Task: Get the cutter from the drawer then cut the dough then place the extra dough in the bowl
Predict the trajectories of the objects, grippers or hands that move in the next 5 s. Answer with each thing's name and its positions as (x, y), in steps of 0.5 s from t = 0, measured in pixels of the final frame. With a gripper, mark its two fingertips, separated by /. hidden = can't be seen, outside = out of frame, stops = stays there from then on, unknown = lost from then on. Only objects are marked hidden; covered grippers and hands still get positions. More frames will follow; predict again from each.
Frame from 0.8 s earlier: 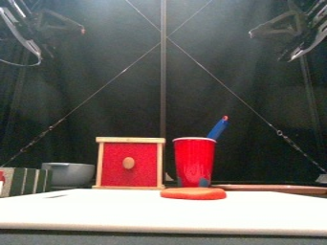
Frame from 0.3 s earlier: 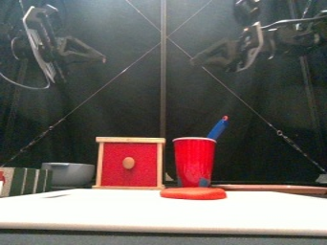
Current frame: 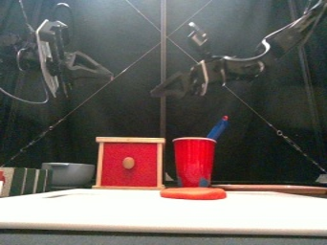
red drawer with wooden knob: (131, 164) (131, 164) (131, 164) (131, 164) (131, 164) (131, 164) (131, 164) (130, 164) (126, 164) (124, 164) (120, 163)
robot's left gripper: (105, 75)/(105, 75) (110, 97)/(110, 96) (114, 123)/(126, 101) (116, 152)/(134, 127) (111, 164)/(130, 141) (111, 168)/(130, 147) (117, 165)/(131, 148) (116, 163)/(129, 147) (112, 162)/(126, 144) (107, 164)/(123, 145) (103, 166)/(120, 145)
robot's right gripper: (155, 92)/(155, 92) (127, 134)/(127, 134) (126, 139)/(126, 139) (125, 139)/(125, 139) (123, 138)/(123, 138) (122, 138)/(122, 138) (121, 138)/(121, 138) (121, 138)/(121, 138) (121, 140)/(121, 140) stops

